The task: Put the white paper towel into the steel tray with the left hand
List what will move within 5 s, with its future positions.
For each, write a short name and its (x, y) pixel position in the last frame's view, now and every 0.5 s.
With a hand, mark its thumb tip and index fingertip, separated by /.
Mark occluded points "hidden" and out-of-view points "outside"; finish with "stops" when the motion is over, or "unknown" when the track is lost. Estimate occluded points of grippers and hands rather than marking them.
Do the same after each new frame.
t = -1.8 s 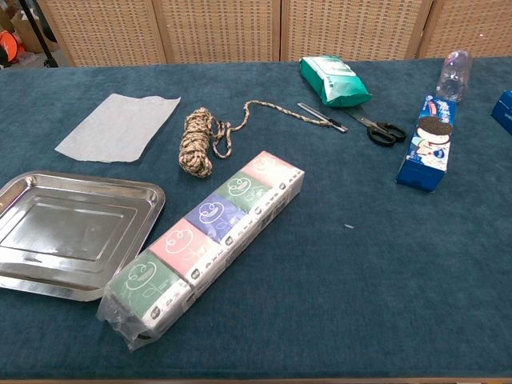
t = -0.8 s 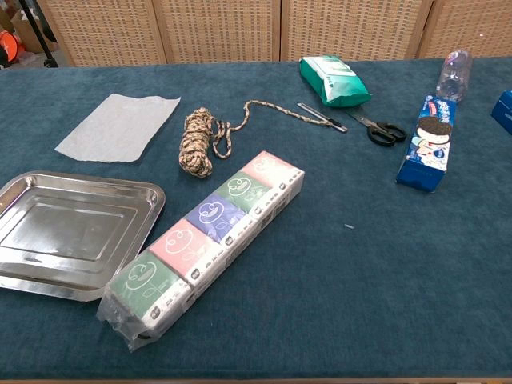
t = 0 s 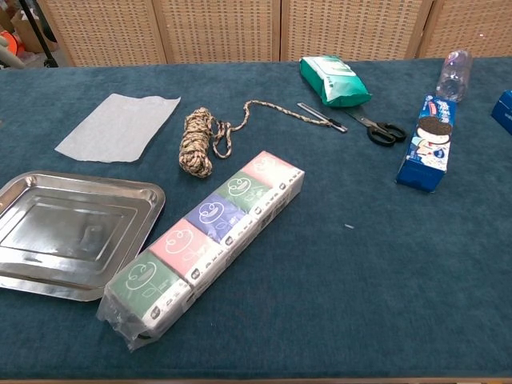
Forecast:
white paper towel: (119, 128) (119, 128) (119, 128) (119, 128) (119, 128) (119, 128) (119, 128) (120, 127) (120, 126) (121, 114) (114, 92)
left robot hand: (1, 123)/(24, 68) (83, 141)/(101, 95) (117, 149)/(131, 109) (127, 154)/(141, 117) (135, 160)/(149, 125) (134, 167)/(148, 132) (132, 168)/(144, 138) (128, 165)/(139, 143) (127, 166)/(136, 147) (122, 146)/(122, 144) (118, 105)/(118, 102)

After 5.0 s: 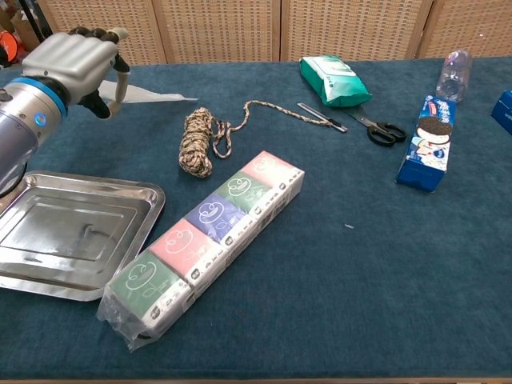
white paper towel: (114, 92) (117, 46) (98, 14) (94, 59) (93, 124) (83, 158) (61, 192) (47, 207) (41, 209) (66, 222) (72, 226)
left robot hand: (118, 105)/(118, 102) (98, 26)/(95, 22) outside outside (0, 94)/(0, 83) (0, 132)/(0, 122) (0, 170)/(0, 159) (0, 190)/(0, 179) outside outside outside

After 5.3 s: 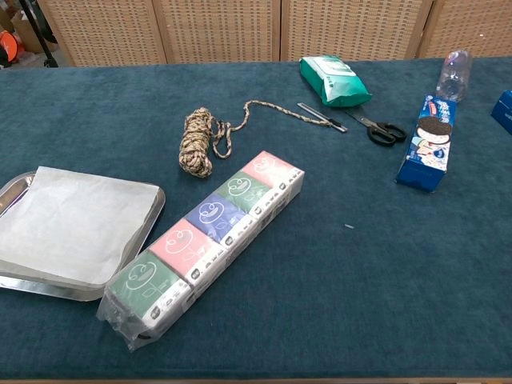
left robot hand: outside (0, 205)/(44, 162) (14, 207)/(63, 165) (26, 236)/(72, 196) (20, 258)/(66, 218) (14, 266)/(62, 225) (11, 271)/(60, 231) (4, 280)/(55, 239) (0, 285)/(49, 246) (0, 280)/(46, 240) (0, 235)/(46, 192)

